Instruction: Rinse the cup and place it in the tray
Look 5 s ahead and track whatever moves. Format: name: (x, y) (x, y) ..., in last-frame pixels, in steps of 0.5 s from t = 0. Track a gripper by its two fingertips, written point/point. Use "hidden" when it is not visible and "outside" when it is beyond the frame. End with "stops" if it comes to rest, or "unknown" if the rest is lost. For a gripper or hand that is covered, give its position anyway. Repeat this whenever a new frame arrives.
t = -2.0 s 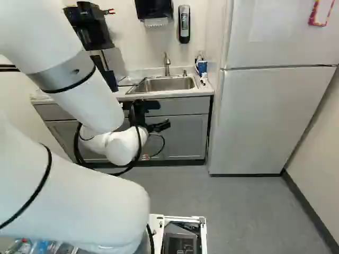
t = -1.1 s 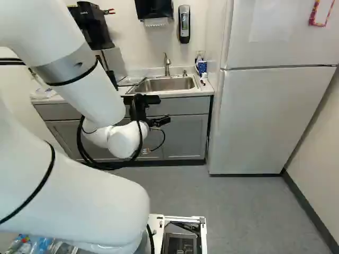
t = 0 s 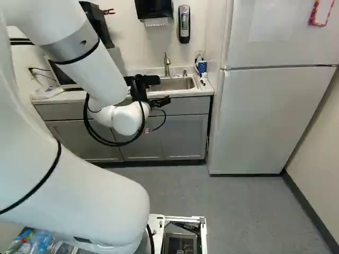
black robot gripper: (139, 99)/(168, 98) (138, 93)/(167, 93) (138, 87)/(167, 87) (137, 83)/(166, 83) (136, 78)/(165, 78) (135, 74)/(165, 74) (135, 70)/(164, 70) (134, 66)/(163, 67) (133, 62)/(162, 63) (132, 57)/(161, 59) (131, 53)/(160, 55)

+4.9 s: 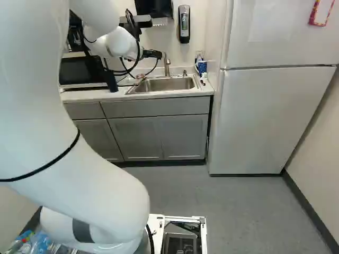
dark blue cup: (111, 81) (111, 81) (111, 81) (118, 82) (126, 82) (131, 83) (135, 84) (125, 86) (115, 88) stops
metal faucet lever: (166, 56) (166, 56) (166, 56) (177, 55) (188, 56) (199, 56) (208, 57) (203, 58) (197, 59) stops

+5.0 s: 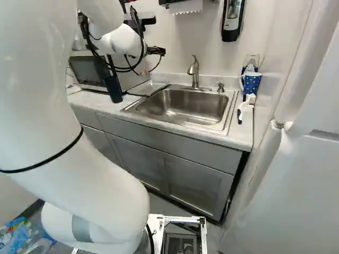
black robot gripper: (135, 50)/(164, 52) (143, 51)/(171, 54) (152, 54)/(179, 57) (160, 57)/(186, 60) (167, 55)/(192, 59) (170, 55)/(195, 58) (170, 54)/(195, 57) (171, 52)/(196, 55) (171, 51)/(196, 54) (167, 53)/(192, 56) (160, 58)/(186, 61)

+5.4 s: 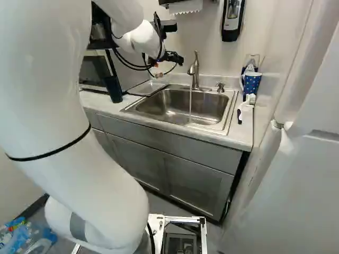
black robot gripper: (155, 61)/(181, 64) (152, 74)/(180, 75) (152, 83)/(182, 84) (155, 87)/(186, 88) (154, 87)/(186, 88) (148, 86)/(180, 87) (139, 86)/(171, 86) (129, 87)/(162, 86) (120, 88)/(153, 87) (111, 89)/(144, 87) (103, 90)/(136, 87)

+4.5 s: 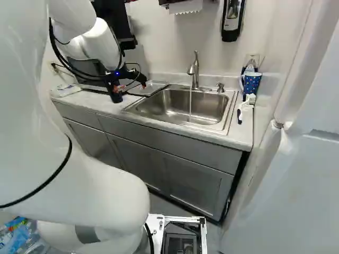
black robot gripper: (111, 89)/(144, 87) (103, 90)/(136, 87) (96, 91)/(129, 87) (95, 91)/(128, 87) (96, 91)/(128, 87) (97, 89)/(128, 86) (98, 87)/(128, 85) (99, 86)/(128, 85) (99, 85)/(129, 84) (100, 84)/(129, 83) (101, 88)/(129, 87)

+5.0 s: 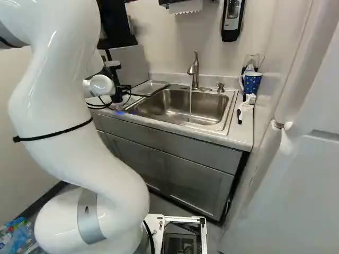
dark blue cup: (114, 89) (114, 89) (115, 89) (116, 89) (120, 85) (126, 79) (135, 75) (143, 74) (151, 74) (158, 77) (163, 79)
black robot gripper: (101, 88)/(129, 87) (101, 88)/(129, 87) (104, 88)/(127, 87) (106, 88)/(124, 87) (111, 85)/(127, 84) (118, 79)/(134, 78) (126, 76)/(142, 75) (135, 75)/(150, 74) (142, 75)/(158, 74) (150, 77)/(166, 77) (155, 79)/(171, 79)

